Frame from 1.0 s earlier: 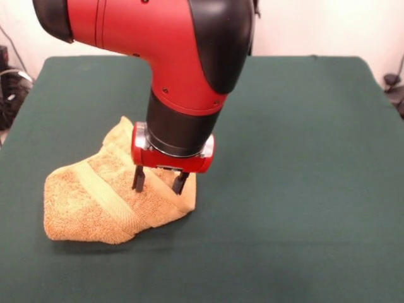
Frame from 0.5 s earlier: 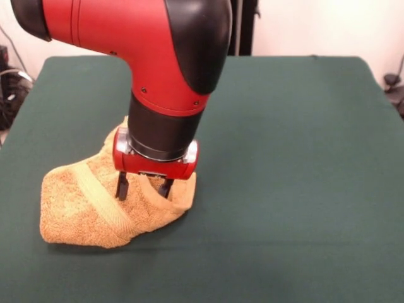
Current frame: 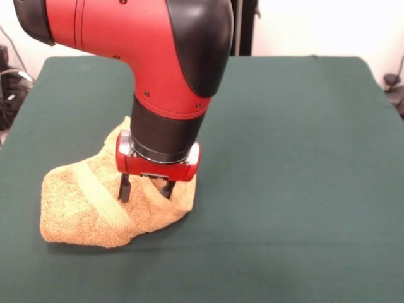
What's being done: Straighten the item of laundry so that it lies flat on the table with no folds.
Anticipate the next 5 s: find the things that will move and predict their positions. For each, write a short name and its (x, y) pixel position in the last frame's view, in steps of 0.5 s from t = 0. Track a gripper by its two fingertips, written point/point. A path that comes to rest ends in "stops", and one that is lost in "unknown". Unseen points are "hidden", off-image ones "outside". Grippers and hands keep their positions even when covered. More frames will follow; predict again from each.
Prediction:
orange towel: (118, 192) (120, 191) (120, 191) (119, 191) (117, 193) (116, 194) (114, 198) (111, 206) (113, 218) (128, 209) (166, 173)
gripper: (159, 205)/(130, 201) (150, 205)/(150, 205) (150, 205)/(150, 205) (149, 206)/(149, 206) (143, 212)/(143, 212) (145, 208)/(145, 208) (141, 215)/(141, 215) (134, 220)/(134, 220) (131, 221)/(131, 221) (128, 209)/(128, 209) (185, 142)/(185, 142)

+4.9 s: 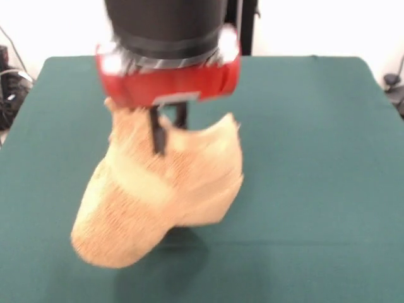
orange towel: (151, 180) (225, 144) (289, 164) (274, 131) (268, 136) (257, 110) (214, 61) (182, 29) (184, 40) (197, 60) (238, 76)
gripper: (177, 151)/(177, 151) (241, 59)/(241, 59) outside outside outside outside outside outside outside outside outside

